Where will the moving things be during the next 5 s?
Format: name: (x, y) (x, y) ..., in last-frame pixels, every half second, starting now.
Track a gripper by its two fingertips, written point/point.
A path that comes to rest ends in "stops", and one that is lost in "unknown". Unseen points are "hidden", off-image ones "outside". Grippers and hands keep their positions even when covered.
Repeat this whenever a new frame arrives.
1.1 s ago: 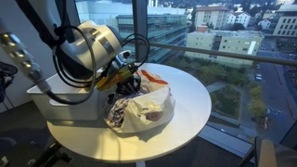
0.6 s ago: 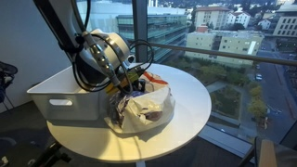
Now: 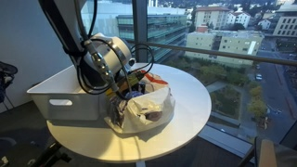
purple and white patterned cloth: (126, 106) (126, 105) (124, 102) (123, 101) (123, 101) (123, 101) (122, 101) (123, 101) (124, 101) stops
gripper: (143, 102)/(142, 103) (147, 96)/(139, 99) (153, 75)/(138, 84) (149, 58)/(134, 65) (135, 60)/(121, 61) (119, 72)/(109, 67) (115, 83)/(105, 76) (123, 81)/(112, 76) (120, 87)/(112, 79) (122, 86)/(115, 80) (123, 85)/(121, 83)

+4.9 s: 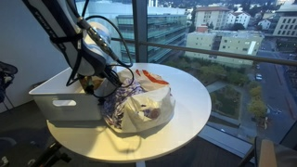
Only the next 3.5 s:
white plastic bag with red print: (139, 101) (140, 96) (136, 90) (131, 87) (127, 88) stops
purple and white patterned cloth: (124, 101) (128, 98) (129, 95) (125, 94) (121, 96) stops
gripper: (122, 87)/(119, 84) (125, 72)/(125, 72) (126, 56)/(126, 56) (127, 49)/(127, 49) (113, 57)/(113, 57) (108, 76)/(103, 73) (117, 62)/(105, 60) (111, 49)/(98, 47)

